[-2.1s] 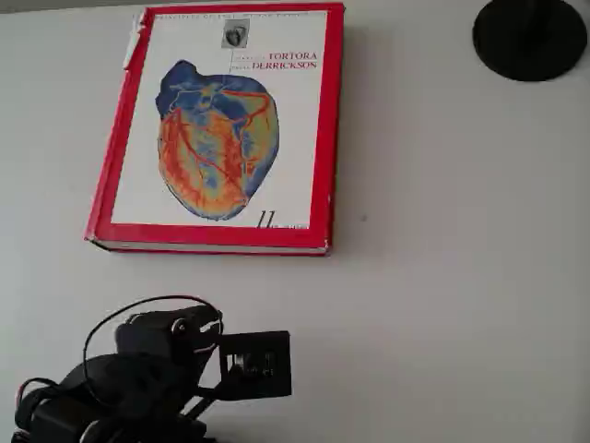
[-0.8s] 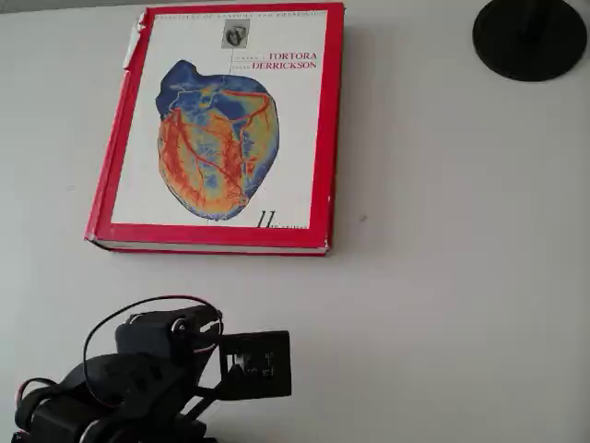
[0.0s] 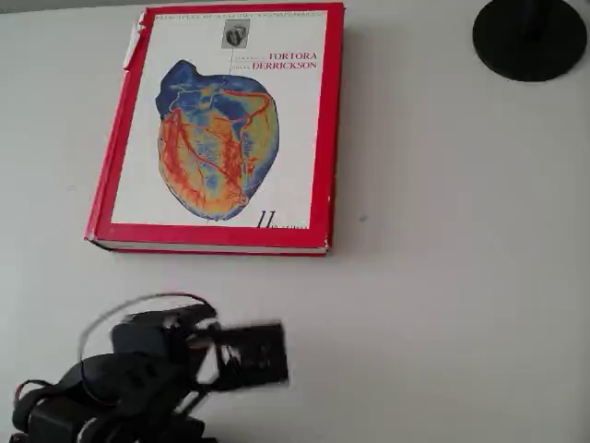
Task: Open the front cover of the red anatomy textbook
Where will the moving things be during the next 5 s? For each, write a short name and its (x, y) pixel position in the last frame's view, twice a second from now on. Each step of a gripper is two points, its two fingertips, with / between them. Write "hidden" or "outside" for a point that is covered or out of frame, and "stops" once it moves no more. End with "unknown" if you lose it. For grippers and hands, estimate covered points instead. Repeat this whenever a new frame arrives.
black robot gripper: (215, 310)/(218, 325) (155, 297)/(169, 312) (242, 266)/(245, 307) (264, 238)/(262, 282) (278, 222)/(278, 264) (286, 212)/(286, 254) (285, 211)/(285, 253) (266, 185)/(269, 232) (291, 203)/(292, 245) (304, 222)/(302, 265) (305, 221)/(304, 265)

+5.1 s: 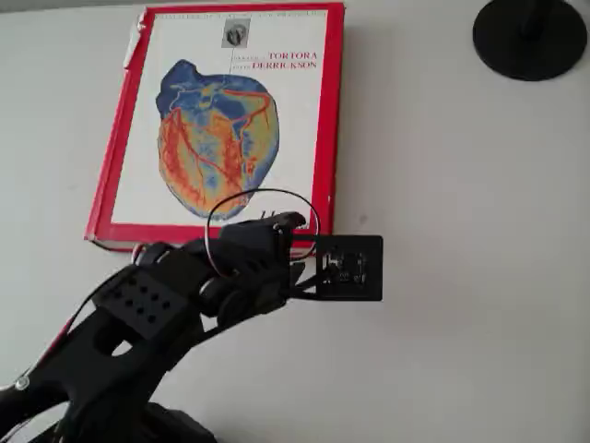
red anatomy textbook front cover: (226, 125) (226, 125) (225, 123) (220, 115) (209, 100) (165, 78) (92, 60) (52, 70) (27, 99) (22, 131) (22, 131)
black robot gripper: (305, 220)/(304, 264) (304, 206)/(304, 250) (289, 202)/(290, 247) (279, 188)/(280, 235) (254, 157)/(256, 208) (176, 106)/(185, 161) (49, 55)/(66, 110) (0, 51)/(17, 102) outside outside (70, 208)/(81, 236)

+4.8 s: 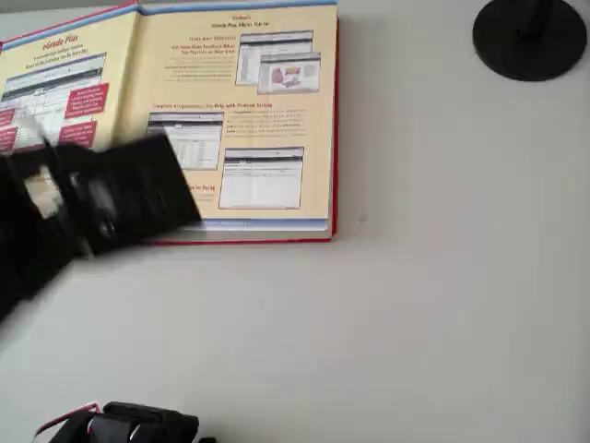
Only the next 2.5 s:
black robot gripper: (0, 159)/(17, 194) (175, 282)/(179, 299) (203, 311)/(206, 324) stops

